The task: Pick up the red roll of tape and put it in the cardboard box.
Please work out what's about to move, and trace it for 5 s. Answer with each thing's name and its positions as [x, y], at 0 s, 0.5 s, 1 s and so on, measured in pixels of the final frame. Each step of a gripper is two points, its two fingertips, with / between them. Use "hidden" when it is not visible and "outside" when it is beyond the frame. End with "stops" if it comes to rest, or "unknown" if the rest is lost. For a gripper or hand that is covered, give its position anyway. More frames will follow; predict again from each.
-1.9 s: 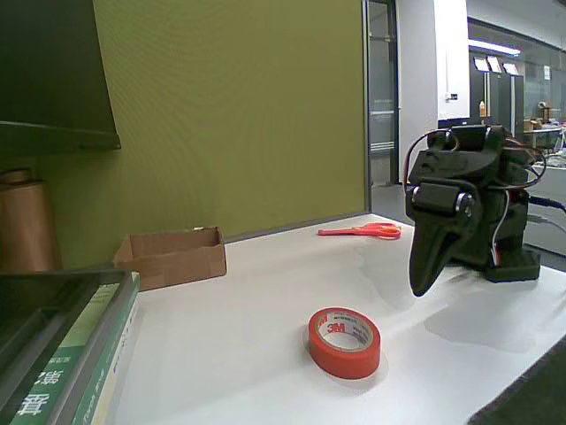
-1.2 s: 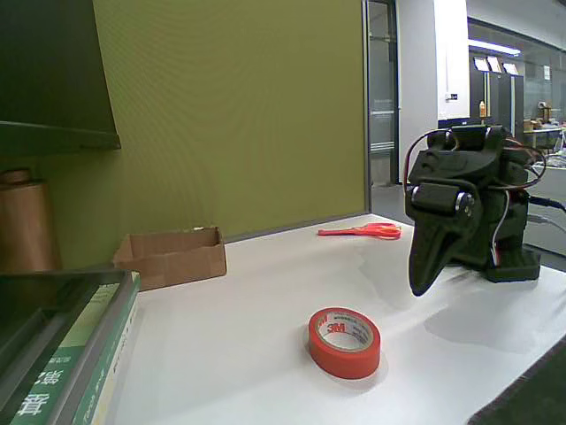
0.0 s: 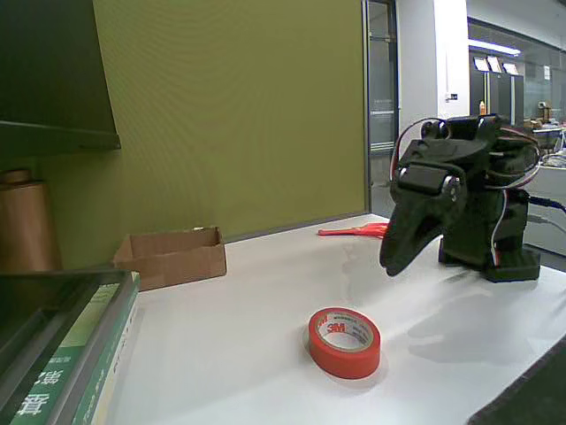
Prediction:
black robot gripper: [384, 266]/[392, 274] [360, 229]/[372, 246] [355, 248]/[375, 254] [352, 278]/[377, 274] [349, 310]/[379, 297] [353, 324]/[384, 306] [359, 333]/[390, 311] [365, 342]/[395, 316] [364, 346]/[390, 324] [362, 348]/[383, 335] [358, 351]/[377, 340]

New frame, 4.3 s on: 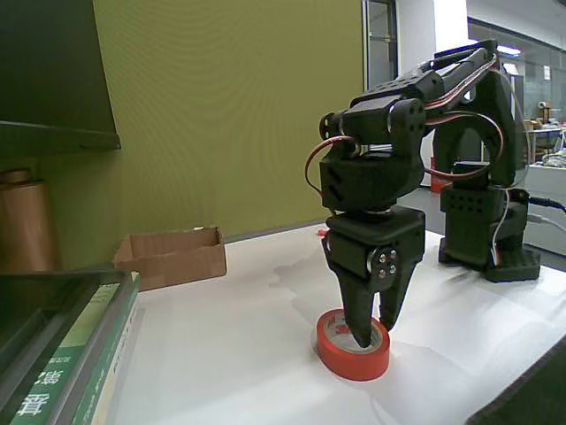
red roll of tape: [353, 344] [347, 347] [339, 346] [330, 340] [297, 301] [248, 229] [205, 184] [166, 157] [166, 184] [169, 202] [171, 217]
black robot gripper: [364, 347]/[386, 332] [360, 350]/[380, 338] [354, 345]/[371, 337] [346, 333]/[359, 328] [314, 295]/[325, 294] [264, 227]/[276, 233] [220, 186]/[229, 196] [181, 163]/[185, 175] [181, 188]/[187, 198] [182, 205]/[188, 213] [184, 220]/[190, 227]

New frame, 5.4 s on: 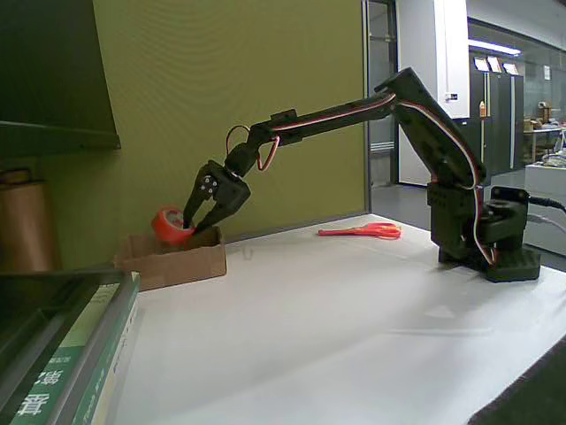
red roll of tape: [172, 225] [174, 229] [172, 239] [170, 249] [168, 259] stops
black robot gripper: [186, 228]/[192, 234] [186, 231]/[193, 236] [181, 230]/[192, 237] [176, 229]/[192, 238] [172, 228]/[192, 238] [156, 213]/[187, 231] [154, 189]/[182, 209] [169, 160]/[183, 174] [191, 135]/[196, 144] [221, 123]/[225, 132] [265, 146]/[269, 155]

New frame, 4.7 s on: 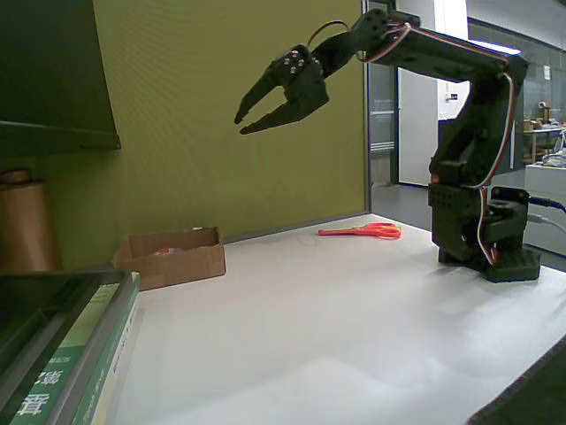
black robot gripper: [236, 123]/[241, 133] [282, 159]/[286, 167] [327, 196]/[331, 201] [372, 232]/[376, 235] [391, 259]/[394, 261] [405, 280]/[408, 283] [415, 292]/[419, 296] [421, 295]/[424, 298] stops

